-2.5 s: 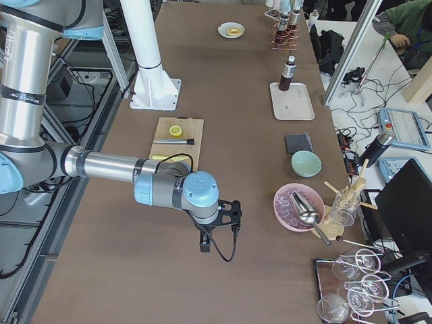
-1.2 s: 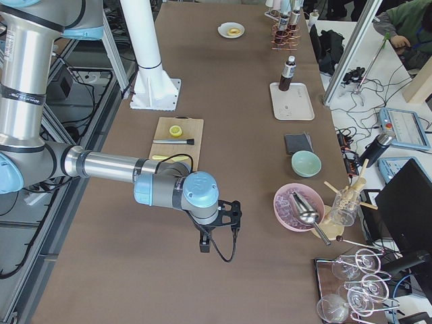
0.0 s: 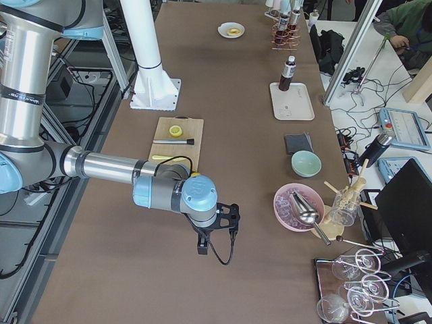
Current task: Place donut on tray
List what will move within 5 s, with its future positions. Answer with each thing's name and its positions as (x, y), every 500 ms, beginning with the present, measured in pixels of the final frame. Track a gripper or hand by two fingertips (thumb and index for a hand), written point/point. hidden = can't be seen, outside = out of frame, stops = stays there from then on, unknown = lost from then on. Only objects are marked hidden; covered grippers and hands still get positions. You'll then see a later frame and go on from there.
white plate: (231, 30) (231, 30) (231, 30) (231, 30) (231, 30) (231, 30) (231, 30) (232, 31) (233, 31) (237, 34) (241, 37)
glazed yellow donut: (234, 31) (234, 31) (234, 31) (234, 31) (234, 31) (234, 31) (235, 31) (235, 32) (236, 33) (241, 35) (245, 38)
human hand: (408, 43)/(407, 47) (407, 43)/(407, 47) (407, 43)/(407, 47) (407, 43)/(407, 47) (407, 43)/(407, 47) (408, 43)/(408, 47) (408, 43)/(408, 49) (409, 45)/(407, 53) (410, 47)/(407, 57) (405, 46)/(402, 55) (400, 46)/(398, 53)
robot's left gripper: outside outside (243, 4)/(241, 9) (239, 15)/(237, 19) (238, 20)/(236, 22) (236, 22)/(235, 24) (234, 23)/(234, 25) (233, 25)/(233, 25) (235, 25)/(235, 25) (240, 24)/(240, 24) (240, 29)/(240, 29)
robot's right gripper: (208, 222)/(205, 247) (219, 209)/(222, 233) (228, 192)/(230, 215) (230, 180)/(232, 201) (233, 173)/(235, 193) (233, 173)/(235, 193) (233, 173)/(235, 193) (233, 174)/(235, 194) (233, 173)/(235, 193) (236, 161)/(237, 181) (244, 134)/(244, 152)

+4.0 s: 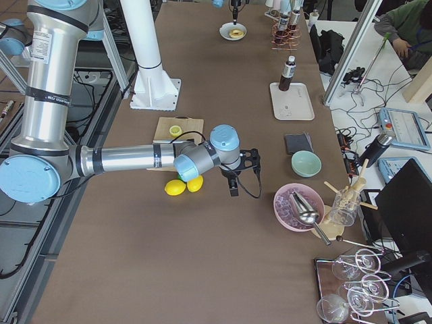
white plate: (233, 31) (237, 34) (241, 37) (243, 47) (243, 64) (239, 72) (234, 79) (229, 86) stops
glazed yellow donut: (236, 33) (241, 35) (245, 37) (247, 48) (247, 65) (243, 73) (239, 80) (234, 87) stops
human hand: (410, 47)/(407, 57) (405, 46)/(403, 55) (401, 46)/(398, 53) (398, 46)/(396, 53) (398, 46)/(396, 53) (398, 46)/(396, 53) (398, 46)/(396, 53) (398, 46)/(396, 53) (404, 47)/(400, 53) (407, 46)/(402, 52) (406, 45)/(402, 50)
robot's left gripper: (234, 25)/(234, 25) (240, 24)/(240, 24) (240, 29)/(240, 29) (240, 42)/(240, 42) (237, 60)/(237, 60) (225, 73)/(225, 73) (220, 76)/(220, 76) stops
robot's right gripper: (233, 173)/(235, 193) (235, 162)/(237, 182) (244, 135)/(244, 153) (240, 107)/(240, 123) (235, 89)/(233, 105) (232, 84)/(228, 99) (229, 88)/(225, 102) (225, 92)/(221, 106) (222, 95)/(219, 105) (220, 98)/(219, 102) (219, 99)/(219, 100)

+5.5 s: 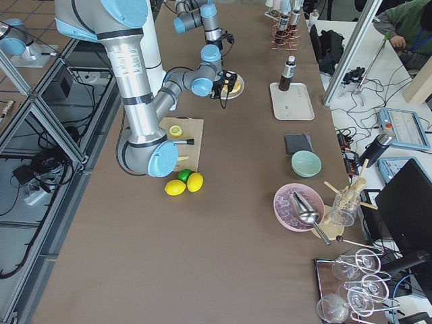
white plate: (228, 85) (227, 82) (237, 86) (249, 90) (266, 94) (285, 97) (295, 98) (296, 101) stops
glazed yellow donut: (232, 86) (233, 83) (243, 87) (255, 92) (271, 96) (290, 100) (300, 101) (301, 104) stops
robot's left gripper: (220, 74)/(220, 74) (219, 72)/(220, 74) (217, 62)/(219, 66) (219, 51)/(220, 55) (226, 37)/(226, 41) (231, 22)/(229, 26) (232, 17)/(230, 19) (231, 15)/(229, 18) (233, 17)/(231, 19) (233, 16)/(231, 19) (235, 11)/(233, 14)
robot's right gripper: (219, 97)/(219, 98) (218, 95)/(218, 96) (219, 95)/(219, 96) (228, 99)/(228, 99) (250, 103)/(250, 103) (271, 102)/(270, 102) (281, 102)/(280, 103) (284, 103)/(282, 104) (287, 97)/(277, 106) (280, 124)/(269, 137) (262, 178)/(255, 195)

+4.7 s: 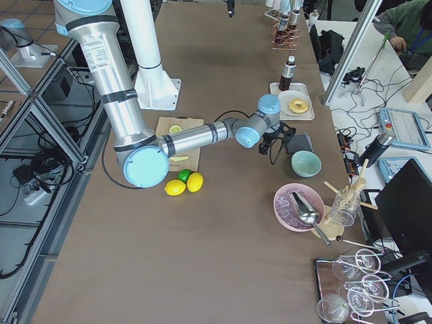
robot's left gripper: (233, 15)/(231, 18) (236, 8)/(233, 11) outside/(232, 5) outside stops
robot's right gripper: (275, 140)/(265, 155) (255, 195)/(250, 215) (238, 237)/(238, 262) (232, 241)/(232, 266) (231, 241)/(230, 267) (230, 242)/(229, 268) (227, 244)/(226, 270) stops

